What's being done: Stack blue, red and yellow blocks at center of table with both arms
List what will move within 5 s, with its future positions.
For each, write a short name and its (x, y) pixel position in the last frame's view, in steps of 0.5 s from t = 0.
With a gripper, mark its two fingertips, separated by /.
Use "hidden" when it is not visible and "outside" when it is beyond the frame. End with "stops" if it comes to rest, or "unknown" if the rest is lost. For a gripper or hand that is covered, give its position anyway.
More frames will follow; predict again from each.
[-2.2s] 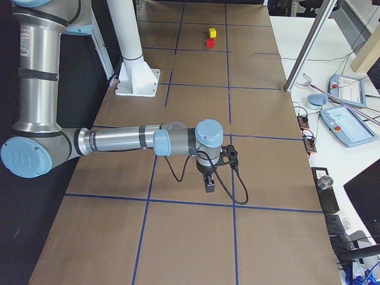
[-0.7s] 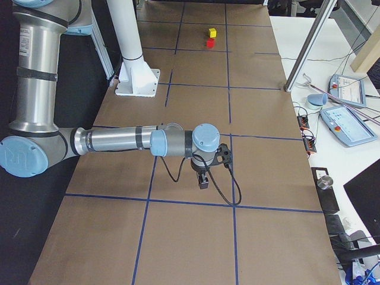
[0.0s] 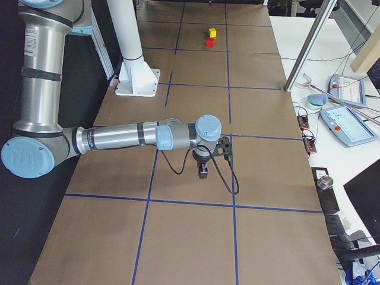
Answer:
blue block: hidden (201, 156) (202, 156) (202, 156) (202, 156) (202, 156) (202, 137) (200, 109) (200, 89) (200, 86) (201, 83)
robot's right gripper: (198, 155)/(201, 174) (204, 144)/(204, 160) (206, 143)/(202, 157) (205, 145)/(199, 159) (203, 145)/(197, 158) (203, 150)/(199, 159) (208, 138)/(204, 145) (206, 104)/(205, 111) (198, 83)/(197, 89) (199, 80)/(199, 85) (200, 80)/(199, 86)

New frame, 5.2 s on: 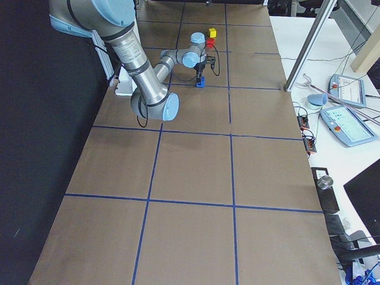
red block: (210, 43) hidden hidden hidden hidden (210, 43) (211, 43) (210, 48) (209, 55) hidden hidden
robot's left gripper: (210, 1)/(208, 4) (211, 1)/(209, 4) (210, 13)/(208, 17) (211, 30)/(207, 34) (211, 34)/(206, 40) (212, 38)/(208, 43) (212, 40)/(209, 44) (216, 42)/(214, 46) (210, 54)/(208, 58) (204, 66)/(203, 70) (203, 70)/(201, 75)
robot's right gripper: (200, 79)/(199, 85) (203, 71)/(201, 81) (207, 76)/(205, 88) (208, 87)/(206, 100) (208, 94)/(206, 106) (207, 97)/(206, 109) (207, 97)/(206, 110) (207, 99)/(205, 111) (207, 107)/(206, 120) (207, 111)/(206, 124) (207, 112)/(205, 125)

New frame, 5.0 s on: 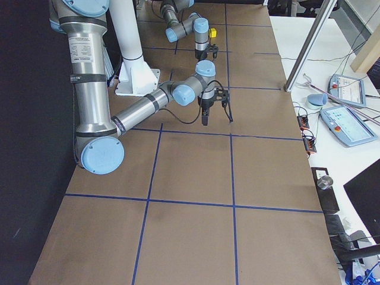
robot's left gripper: (203, 70)/(201, 75) (200, 73)/(200, 78) (200, 74)/(200, 79) (200, 74)/(200, 80) (200, 73)/(200, 80) (201, 67)/(201, 75) (208, 47)/(207, 54) (214, 32)/(211, 39) (211, 20)/(210, 26) (211, 18)/(211, 24) (213, 21)/(215, 27)
robot's right gripper: (207, 112)/(205, 125) (206, 112)/(205, 125) (206, 111)/(205, 125) (206, 112)/(205, 125) (206, 111)/(205, 124) (206, 111)/(205, 124) (210, 111)/(208, 125) (213, 119)/(212, 135) (215, 125)/(213, 140) stops

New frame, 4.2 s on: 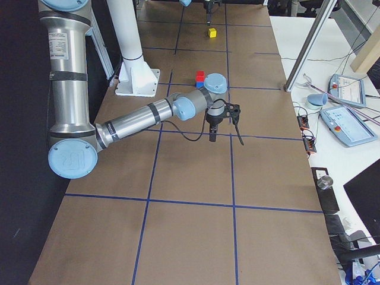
yellow block: (212, 33) (212, 33) (212, 33) (212, 33) (212, 33) (213, 33) (213, 33) (212, 40) (208, 52) (205, 61) (203, 64)
robot's left gripper: (210, 18)/(210, 24) (212, 19)/(213, 25) (214, 22)/(216, 28) (215, 23)/(217, 29) (214, 25)/(216, 31) (212, 28)/(214, 34) (213, 30)/(214, 33) (217, 36)/(217, 40) (211, 53)/(211, 57) (206, 58)/(205, 63) (205, 63)/(204, 68)
robot's right gripper: (215, 125)/(213, 141) (215, 124)/(214, 139) (214, 121)/(214, 137) (214, 120)/(214, 136) (214, 120)/(213, 136) (213, 119)/(212, 135) (212, 119)/(212, 135) (211, 118)/(210, 134) stops

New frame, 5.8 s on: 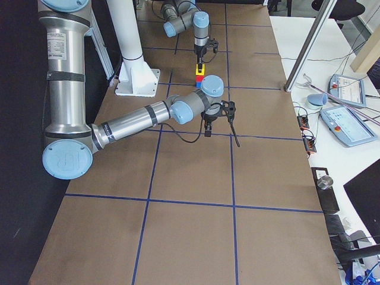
robot's left gripper: (201, 66)/(201, 72) (201, 66)/(201, 72) (202, 67)/(202, 72) (202, 63)/(202, 72) (204, 52)/(203, 59) (210, 36)/(207, 43) (215, 14)/(210, 20) outside/(211, 3) outside/(208, 2) stops
robot's right gripper: (209, 118)/(208, 134) (209, 118)/(207, 134) (209, 118)/(208, 135) (209, 118)/(207, 135) (208, 119)/(207, 135) (211, 124)/(210, 141) (211, 143)/(212, 161) (207, 167)/(210, 187) (202, 173)/(204, 194) (192, 180)/(193, 201) (191, 180)/(193, 201)

